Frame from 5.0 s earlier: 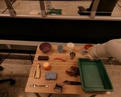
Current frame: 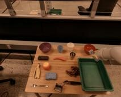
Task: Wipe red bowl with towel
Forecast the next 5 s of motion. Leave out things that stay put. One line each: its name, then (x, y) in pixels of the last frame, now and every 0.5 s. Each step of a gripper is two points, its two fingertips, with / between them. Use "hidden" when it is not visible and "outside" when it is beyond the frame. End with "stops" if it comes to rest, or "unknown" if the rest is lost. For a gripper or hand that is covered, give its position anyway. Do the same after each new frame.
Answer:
small blue-gray towel: (91, 52) (92, 52) (92, 51) (92, 51) (92, 51) (92, 50) (93, 50) stops
robot's right gripper: (92, 54)/(93, 53) (93, 53)/(93, 53) (94, 53)/(95, 52) (95, 52)/(95, 52) (94, 52)/(94, 51) (93, 51)/(94, 51) stops

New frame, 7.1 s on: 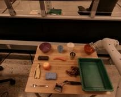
small blue-gray towel: (92, 44) (90, 43) (88, 42) (86, 42) (84, 43) (85, 45) (87, 46) (88, 45) (88, 43) (86, 42) (83, 43)
robot's right gripper: (92, 45)/(93, 45) (91, 44)/(91, 44) (88, 43)/(88, 42) (86, 43)/(86, 43) (84, 45)/(84, 44) (84, 46)/(85, 45) (87, 47)/(87, 46) (89, 46)/(89, 45) (89, 44)/(89, 43) (87, 43)/(88, 42) (83, 44)/(83, 43)

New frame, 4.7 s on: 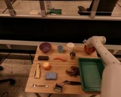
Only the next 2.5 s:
small blue-gray towel: (85, 42) (82, 43) (84, 46) (87, 46) (89, 44) (88, 42)
robot's right gripper: (86, 43)/(86, 42) (83, 44)/(83, 44) (83, 47)/(84, 46) (87, 47)/(87, 46) (90, 45)/(90, 45) (89, 43)/(89, 43)

